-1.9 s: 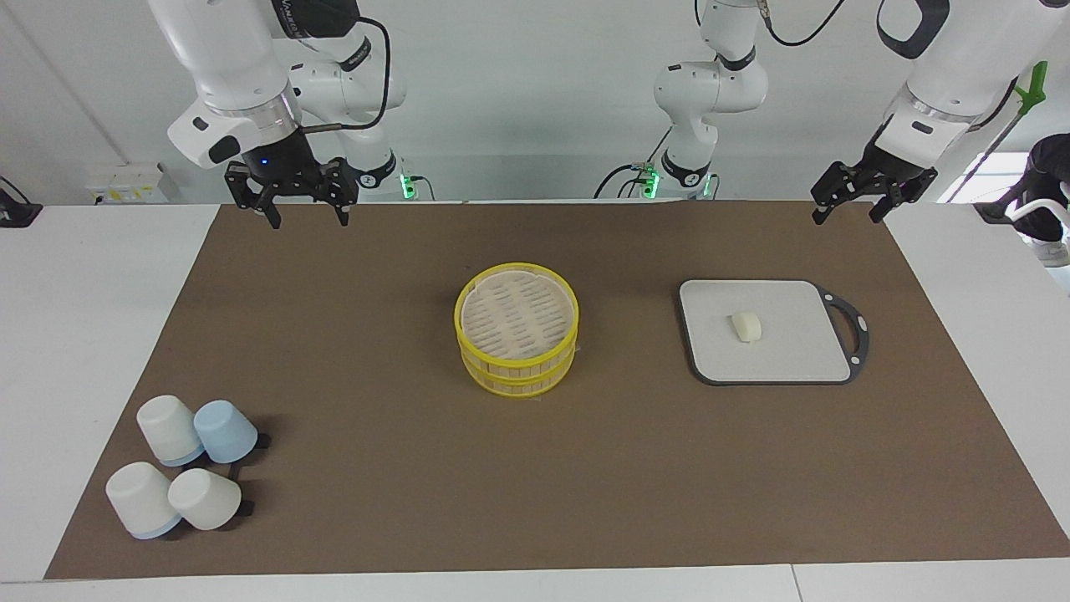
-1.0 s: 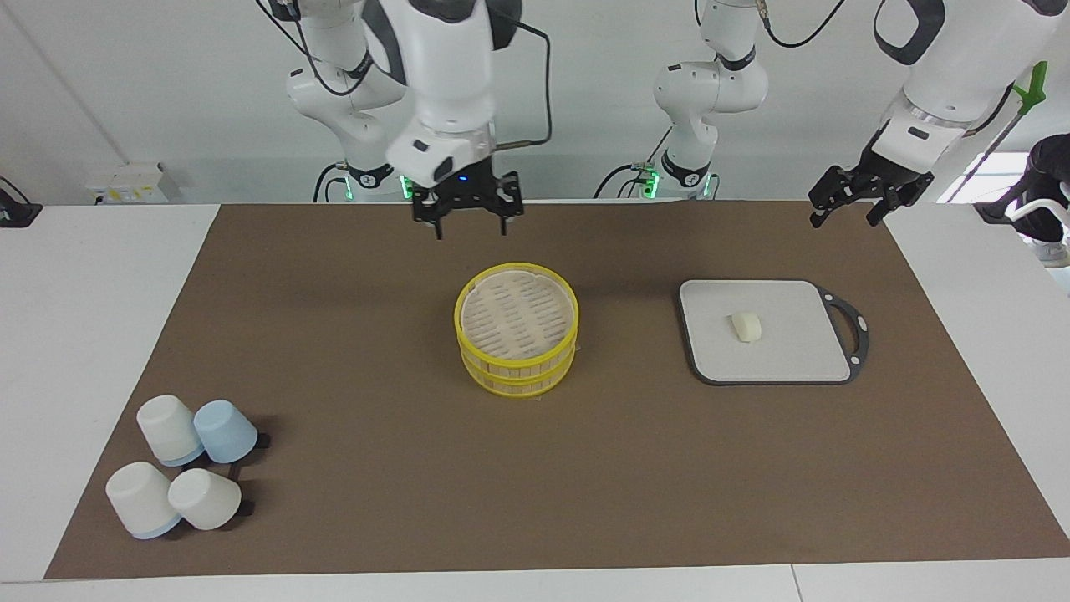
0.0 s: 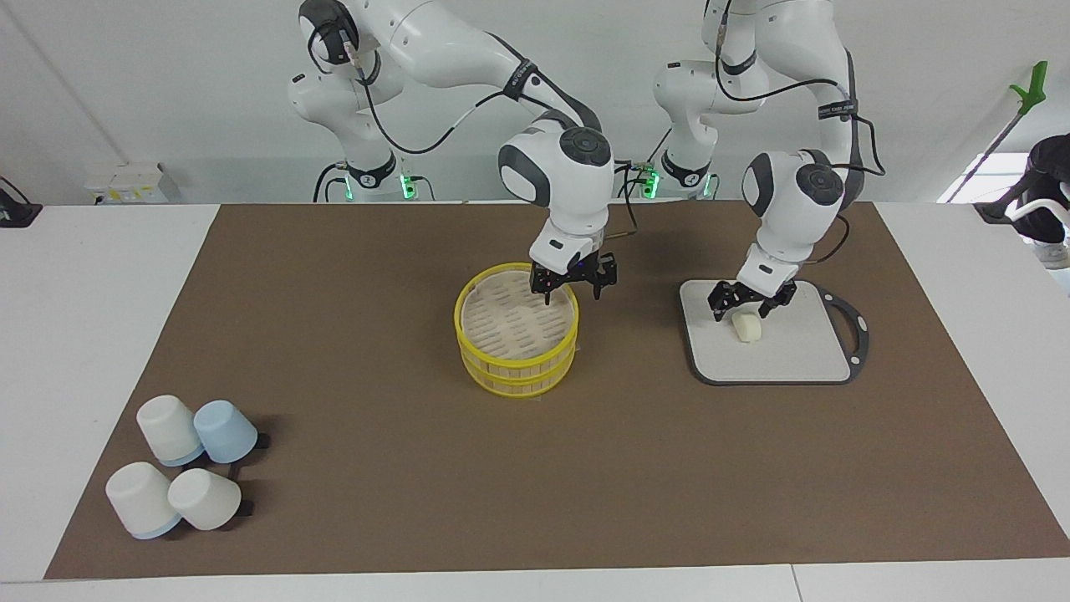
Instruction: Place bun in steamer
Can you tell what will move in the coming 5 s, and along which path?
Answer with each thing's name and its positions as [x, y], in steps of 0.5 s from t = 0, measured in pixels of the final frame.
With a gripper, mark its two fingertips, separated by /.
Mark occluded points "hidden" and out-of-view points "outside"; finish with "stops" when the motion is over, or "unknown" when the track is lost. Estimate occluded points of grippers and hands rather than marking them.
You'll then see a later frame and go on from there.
yellow-rimmed bamboo steamer lid: [517, 319] [515, 318] [510, 312] [432, 305] [293, 307] [253, 311] [254, 309] [256, 309] [259, 309] [322, 306] [447, 304]
small white bun: [747, 326] [748, 326] [749, 327] [764, 316] [746, 282] [642, 301] [538, 341] [535, 351] [535, 351] [535, 351] hidden
robot's left gripper: [719, 319]/[760, 316] [727, 324]/[766, 321] [735, 328]/[752, 326] [748, 319]/[765, 317] [751, 273]/[771, 269] [612, 302]/[632, 298] [523, 341]/[541, 339] [519, 353]/[545, 349] [516, 342]/[561, 336] [631, 304]/[679, 293] [781, 270]/[830, 262]
robot's right gripper: [548, 303]/[593, 298] [563, 305]/[582, 302] [568, 307]/[573, 307] [500, 291]/[505, 290] [357, 273]/[363, 272] [331, 280]/[336, 278] [329, 278]/[334, 276] [330, 279]/[335, 277] [333, 279]/[338, 277] [364, 284]/[369, 282] [545, 273]/[549, 272]

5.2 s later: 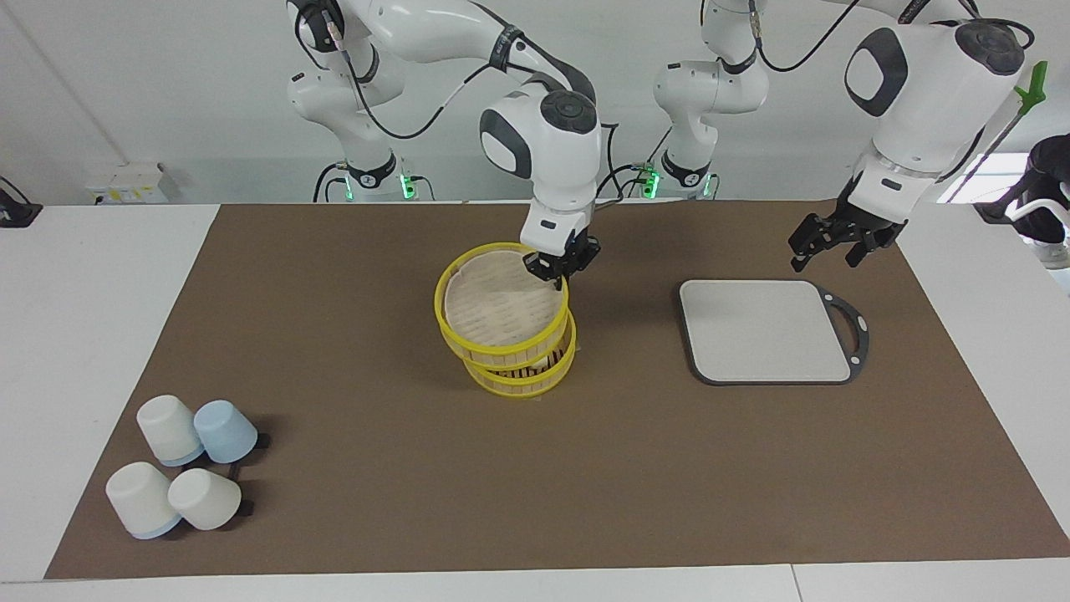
robot's left gripper: [800, 268]/[850, 263] [812, 265]/[862, 261] [816, 260]/[866, 255] [818, 254]/[869, 249] [823, 243]/[875, 238] [815, 247]/[867, 243] stops
robot's right gripper: [558, 290]/[562, 289] [564, 308]/[568, 306] [570, 307]/[575, 306] [570, 310]/[574, 309] [566, 311]/[579, 308] [503, 312]/[553, 305] [345, 268]/[404, 266] [303, 227]/[365, 226] [285, 231]/[347, 230] [269, 231]/[331, 231] [232, 232]/[293, 235]

